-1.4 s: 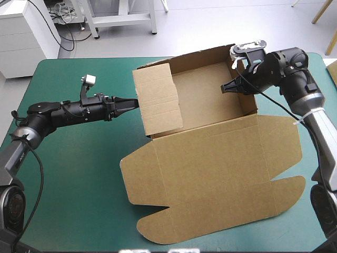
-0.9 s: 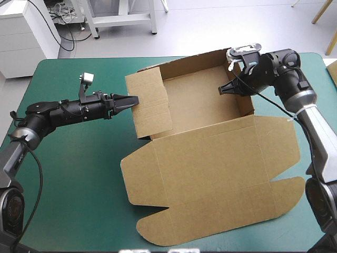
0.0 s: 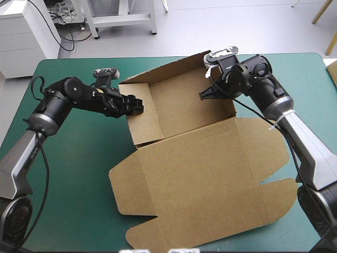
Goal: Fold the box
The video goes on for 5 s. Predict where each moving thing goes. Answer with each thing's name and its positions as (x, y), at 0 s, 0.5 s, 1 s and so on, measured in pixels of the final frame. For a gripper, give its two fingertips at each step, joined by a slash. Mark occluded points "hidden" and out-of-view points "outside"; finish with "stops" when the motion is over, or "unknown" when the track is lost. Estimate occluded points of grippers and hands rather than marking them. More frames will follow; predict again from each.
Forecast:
brown cardboard box: (198, 157) (185, 165) (179, 173) (179, 175) (179, 175) (179, 175) (179, 175) (179, 175) (179, 175) (179, 175) (211, 164)
left gripper: (139, 110)/(139, 113) (126, 114)/(128, 115) (124, 121)/(128, 121) (127, 123)/(131, 123) (122, 113)/(126, 115) (114, 96)/(118, 101) (106, 79)/(109, 87) (96, 100)/(102, 113) (87, 144)/(96, 162) (75, 191)/(86, 223) (73, 193)/(84, 226)
right gripper: (223, 99)/(227, 98) (215, 107)/(219, 106) (212, 117)/(216, 117) (213, 121)/(216, 121) (213, 114)/(219, 114) (215, 103)/(223, 102) (216, 92)/(228, 91) (213, 92)/(227, 90) (208, 97)/(223, 95) (206, 107)/(218, 105) (238, 103)/(247, 102)

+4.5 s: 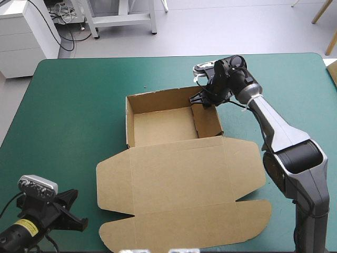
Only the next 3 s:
brown cardboard box: (179, 175) (210, 164) (242, 153) (268, 152) (292, 152) stops
left gripper: (75, 191)/(86, 223) (73, 193)/(84, 226) (72, 194)/(82, 230) stops
right gripper: (205, 108)/(218, 105) (238, 104)/(247, 102) (270, 100)/(275, 99) outside outside outside outside

